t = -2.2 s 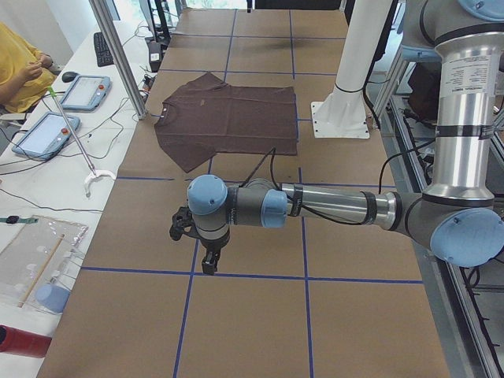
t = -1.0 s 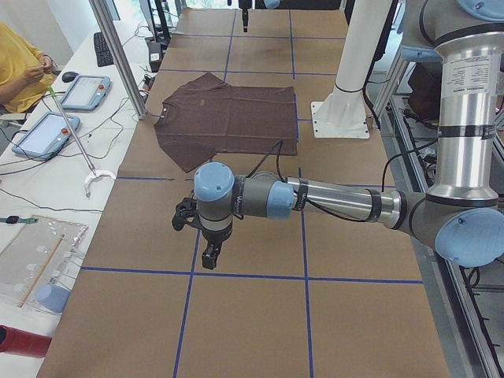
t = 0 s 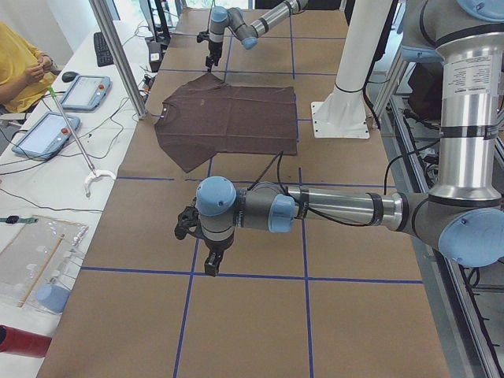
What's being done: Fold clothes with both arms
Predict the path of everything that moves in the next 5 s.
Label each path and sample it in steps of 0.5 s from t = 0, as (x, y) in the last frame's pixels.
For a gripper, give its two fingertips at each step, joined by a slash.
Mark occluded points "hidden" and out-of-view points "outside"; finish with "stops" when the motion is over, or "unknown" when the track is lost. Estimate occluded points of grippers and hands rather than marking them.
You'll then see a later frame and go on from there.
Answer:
robot's left gripper: (215, 270)/(225, 243) (216, 270)/(227, 243) (217, 270)/(227, 243) (218, 269)/(228, 242) (218, 269)/(229, 241) (219, 269)/(229, 241) (220, 268)/(230, 240) (220, 266)/(230, 239) (219, 252)/(229, 225) (207, 223)/(217, 198) (192, 195)/(198, 173)
robot's right gripper: (211, 72)/(217, 66) (207, 75)/(213, 69) (208, 76)/(213, 71) (209, 75)/(211, 72) (207, 74)/(208, 74) (204, 81)/(205, 81) (200, 89)/(201, 89) (199, 91)/(199, 91) (201, 95)/(207, 91) (218, 78)/(226, 74) (227, 64)/(235, 61)

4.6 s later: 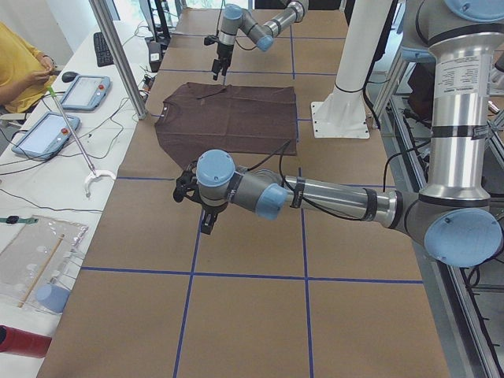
robot's left gripper: (206, 219)/(215, 194) (191, 192)/(197, 171) (189, 174)/(192, 156) (189, 171)/(191, 154) (189, 173)/(191, 158) (188, 173)/(190, 162) (187, 174)/(188, 165) (186, 164)/(186, 164) (185, 148)/(185, 148) (190, 135)/(190, 135) (188, 134)/(188, 134)
robot's right gripper: (220, 75)/(228, 71) (227, 64)/(235, 60) (227, 59)/(235, 58) (227, 59)/(235, 60) (225, 58)/(233, 59) (224, 59)/(232, 61) stops

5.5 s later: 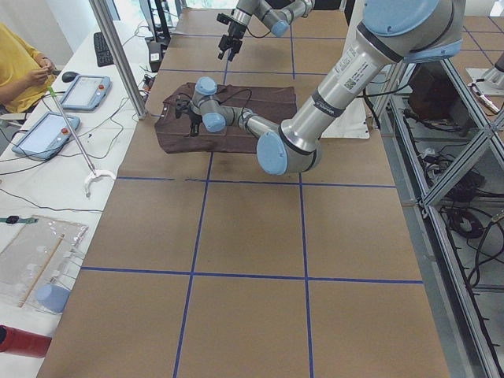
robot's left gripper: (193, 134)/(193, 129) (216, 133)/(216, 118) (243, 137)/(241, 122) (256, 139)/(253, 123) (259, 141)/(256, 125) (260, 142)/(257, 126) (259, 142)/(256, 125) (260, 141)/(256, 124) (260, 141)/(257, 125) (260, 141)/(257, 125) (275, 141)/(270, 125)
robot's right gripper: (220, 60)/(229, 62) (226, 65)/(235, 65) (248, 69)/(257, 67) (281, 83)/(288, 77) (294, 89)/(300, 84) (285, 86)/(291, 82) (284, 87)/(290, 83) (287, 89)/(293, 85) (290, 90)/(294, 86) (293, 88)/(293, 88) (294, 85)/(294, 85)

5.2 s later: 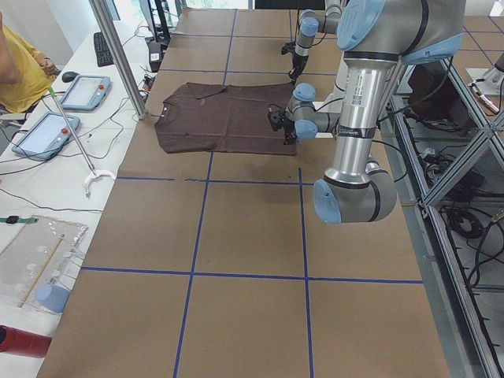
dark brown T-shirt: (227, 118) (227, 118) (227, 118) (227, 118) (227, 118) (227, 118) (229, 118) (239, 118) (243, 118) (234, 119) (226, 120)
robot's left gripper: (285, 144)/(280, 130) (292, 156)/(286, 144) (297, 159)/(291, 149) (299, 157)/(295, 149) (299, 157)/(295, 151) (297, 151)/(297, 151) (297, 145)/(297, 145) (314, 134)/(314, 134) (316, 126)/(316, 126) (272, 128)/(272, 128) (231, 134)/(231, 134)
robot's right gripper: (293, 84)/(293, 84) (292, 84)/(293, 83) (292, 84)/(292, 84) (291, 83)/(292, 83) (291, 83)/(291, 83) (291, 83)/(291, 83) (291, 83)/(291, 83) (301, 79)/(301, 79) (300, 70)/(300, 70) (267, 74)/(267, 74) (234, 73)/(234, 73)

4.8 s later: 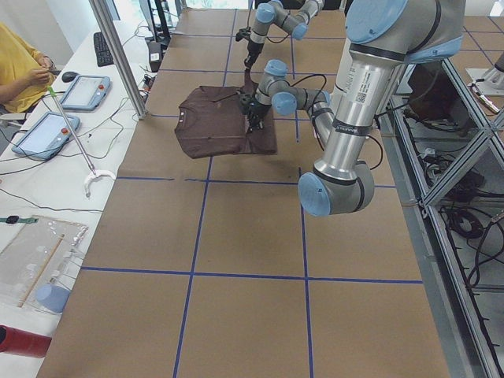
dark brown T-shirt: (228, 120) (221, 120) stops
robot's left gripper: (244, 133)/(244, 133) (212, 139)/(212, 139) (199, 140)/(199, 140) (196, 144)/(196, 144) (195, 147)/(195, 146) (198, 146)/(197, 144) (204, 144)/(203, 141) (206, 140)/(205, 137) stops
robot's right gripper: (244, 72)/(244, 72) (222, 76)/(222, 76) (211, 79)/(211, 79) (207, 80)/(207, 80) (207, 82)/(207, 82) (210, 89)/(217, 82) (231, 85)/(239, 77) (242, 87)/(250, 81) (248, 90)/(255, 85) stops

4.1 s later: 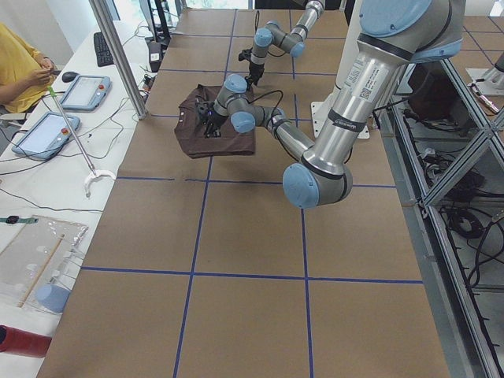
dark brown T-shirt: (217, 120) (217, 120) (217, 120) (217, 120) (217, 120) (217, 120) (223, 119) (229, 118) (235, 117) (251, 113) (267, 110)
robot's left gripper: (206, 138)/(205, 135) (206, 138)/(205, 135) (206, 139)/(205, 136) (206, 139)/(205, 136) (206, 139)/(205, 137) (206, 140)/(205, 137) (206, 140)/(205, 137) (206, 139)/(205, 136) (208, 134)/(207, 131) (219, 126)/(218, 122) (249, 118)/(246, 109)
robot's right gripper: (249, 90)/(255, 85) (250, 90)/(255, 86) (250, 89)/(254, 86) (252, 87)/(252, 87) (249, 88)/(253, 85) (247, 89)/(253, 85) (248, 90)/(252, 87) (250, 88)/(250, 88) (276, 79)/(276, 79) (320, 74)/(321, 73) (309, 75)/(315, 66)

